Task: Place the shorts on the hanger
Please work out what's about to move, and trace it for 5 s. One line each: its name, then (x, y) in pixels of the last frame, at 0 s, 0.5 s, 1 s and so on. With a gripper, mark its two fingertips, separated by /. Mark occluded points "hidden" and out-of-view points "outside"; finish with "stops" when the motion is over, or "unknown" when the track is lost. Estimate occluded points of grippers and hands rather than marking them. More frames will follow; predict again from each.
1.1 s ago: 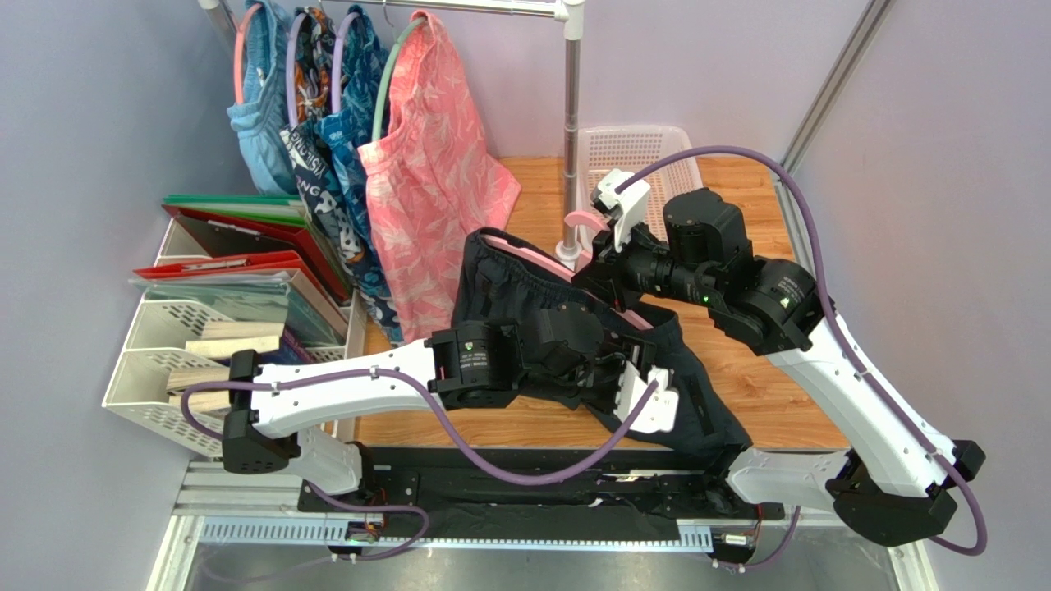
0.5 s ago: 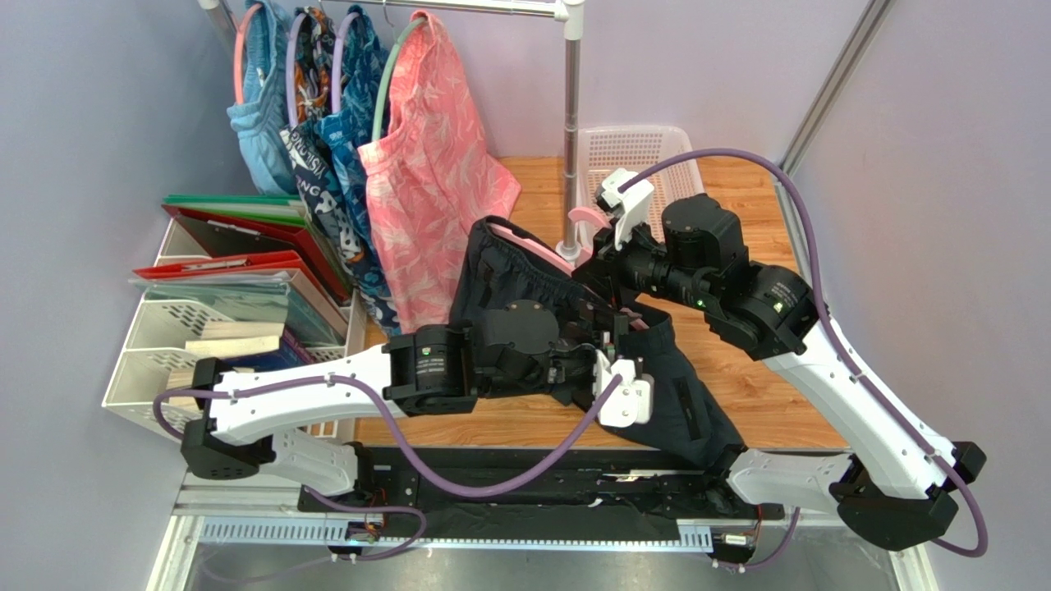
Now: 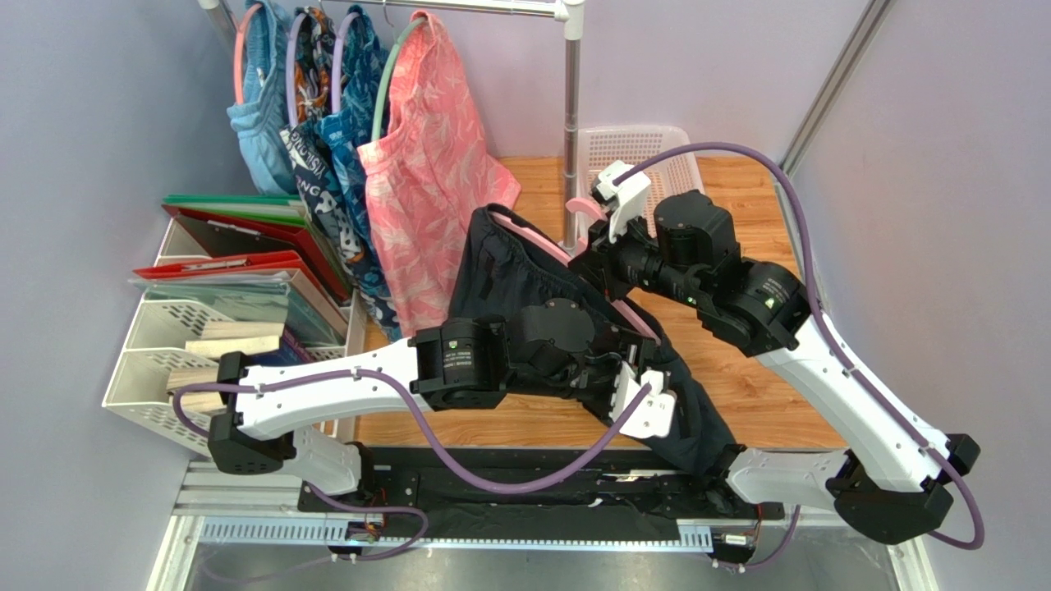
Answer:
dark navy shorts: (576, 335) (563, 283) (554, 288) (547, 277) (545, 276) (544, 277) (545, 276) (543, 267) (536, 257) (536, 245) (534, 192)
pink hanger: (578, 263) (578, 211) (541, 195) (535, 177) (532, 174) (527, 176) (530, 172) (533, 162) (530, 145) (523, 114) (513, 65)
robot's left gripper: (658, 352)/(650, 394) (517, 234)/(547, 283) (536, 252)/(569, 274) (541, 249)/(565, 251) (540, 247)/(561, 250) (547, 236)/(565, 240) (532, 247)/(553, 249) (551, 248)/(565, 248) (546, 240)/(547, 240) (548, 180)/(549, 178) (545, 120)/(546, 118)
robot's right gripper: (573, 262)/(574, 260) (569, 205)/(570, 204) (534, 188)/(536, 187) (532, 175)/(534, 175) (527, 174)/(529, 173) (522, 176)/(524, 176) (527, 173)/(530, 173) (529, 165)/(532, 165) (512, 158)/(546, 157) (565, 114)/(632, 107) (653, 83)/(729, 80)

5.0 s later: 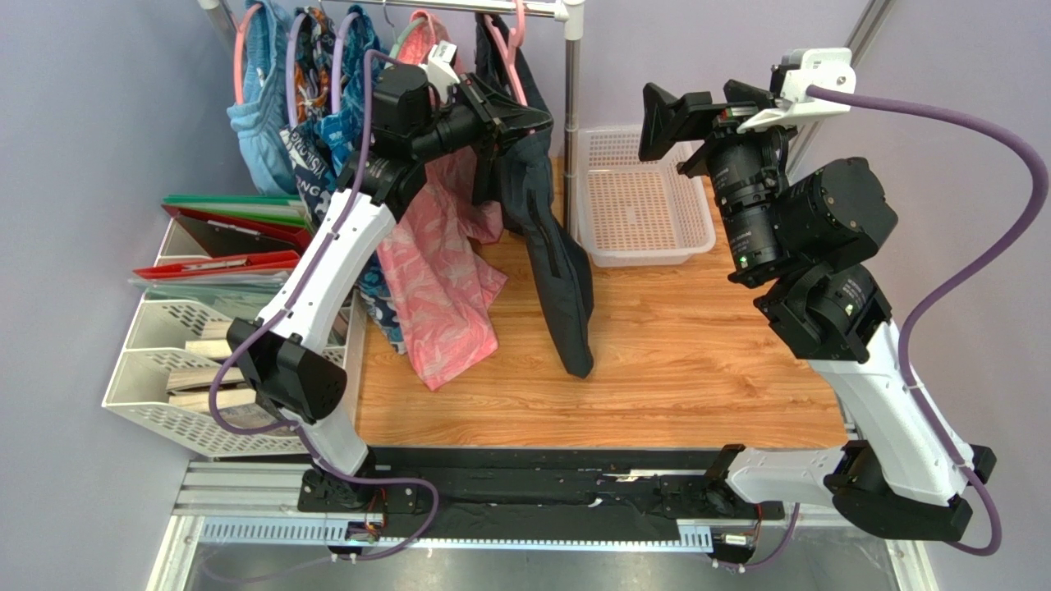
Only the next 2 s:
robot's left gripper: (545, 119)/(546, 117) (517, 133)/(529, 105) (460, 138)/(485, 111) (434, 197)/(469, 221) (388, 274)/(426, 308)
robot's right gripper: (652, 85)/(728, 82) (643, 92)/(718, 88) (654, 101)/(728, 97) (683, 211)/(751, 192) (679, 302)/(735, 285)

